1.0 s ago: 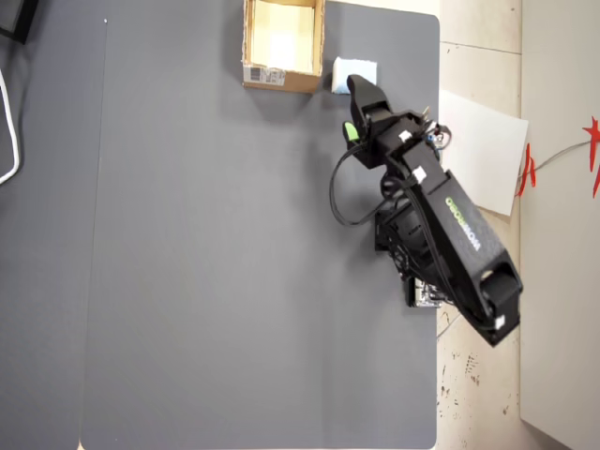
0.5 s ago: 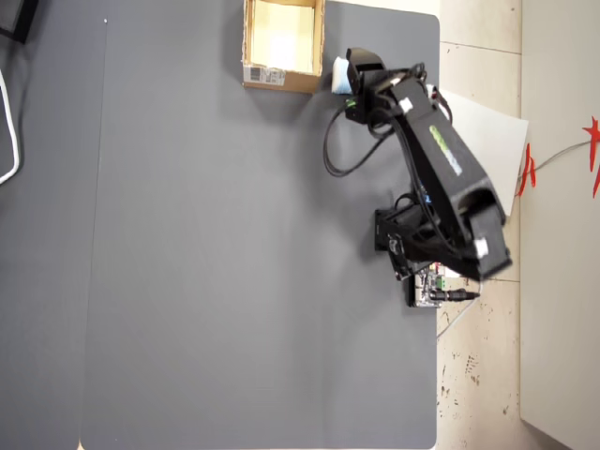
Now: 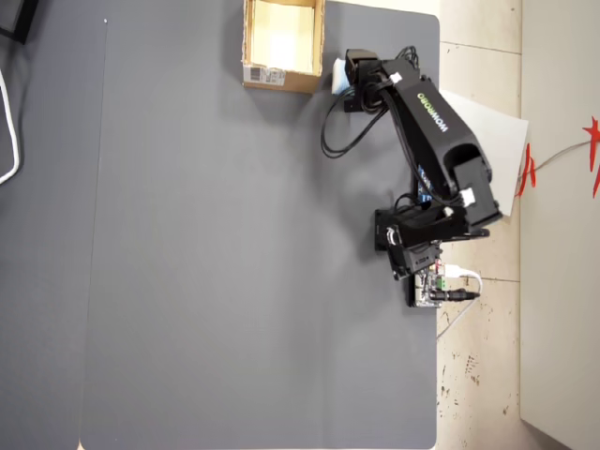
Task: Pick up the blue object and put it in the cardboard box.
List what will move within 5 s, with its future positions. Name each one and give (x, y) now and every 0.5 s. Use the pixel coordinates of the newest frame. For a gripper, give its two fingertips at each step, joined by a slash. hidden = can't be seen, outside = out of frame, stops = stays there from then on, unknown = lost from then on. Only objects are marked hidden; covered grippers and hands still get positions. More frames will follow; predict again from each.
light blue sponge block: (354, 76) (355, 82) (355, 76) (352, 53) (349, 29) (333, 24) (317, 20) (305, 18) stops
black robot gripper: (352, 58)/(354, 96) (350, 68)/(354, 94) (346, 55)/(350, 82) (344, 29)/(345, 59) (341, 4)/(340, 35) (318, 9)/(319, 43) (295, 15)/(297, 51) (273, 25)/(277, 62) (276, 137)/(271, 136) (285, 205)/(288, 206) (292, 215)/(294, 216)

